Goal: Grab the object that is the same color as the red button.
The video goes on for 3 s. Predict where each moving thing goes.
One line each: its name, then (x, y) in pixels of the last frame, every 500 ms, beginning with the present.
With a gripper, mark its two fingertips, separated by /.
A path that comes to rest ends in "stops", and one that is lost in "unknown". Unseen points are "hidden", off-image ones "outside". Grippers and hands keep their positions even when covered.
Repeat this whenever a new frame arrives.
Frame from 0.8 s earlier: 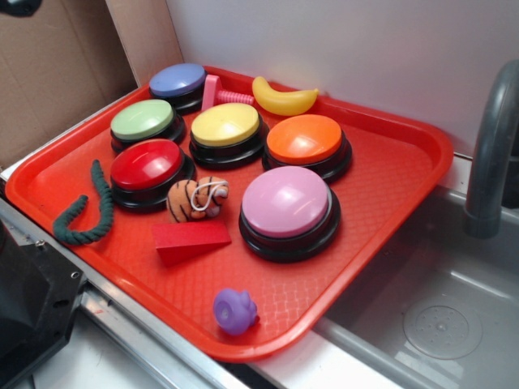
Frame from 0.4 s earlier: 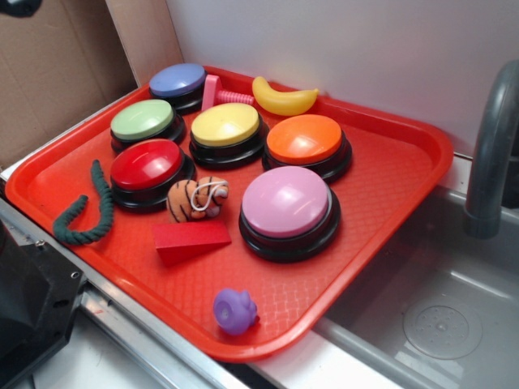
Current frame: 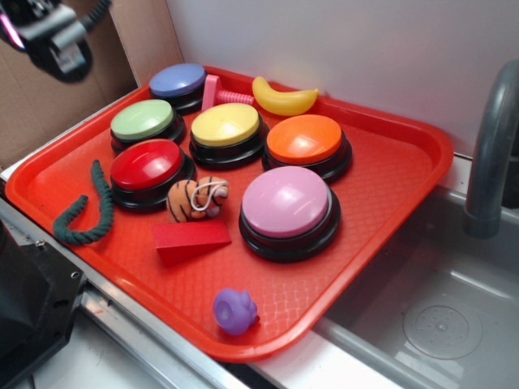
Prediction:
red wedge block: (188, 241) (188, 241) (188, 241) (187, 240) (181, 237) (168, 218) (124, 133)
robot's right gripper: (47, 54)/(82, 75) (107, 140)/(142, 172) (139, 192)/(171, 228) (161, 225)/(190, 263) (170, 240)/(197, 274) (154, 229)/(181, 254) (117, 144)/(153, 156)

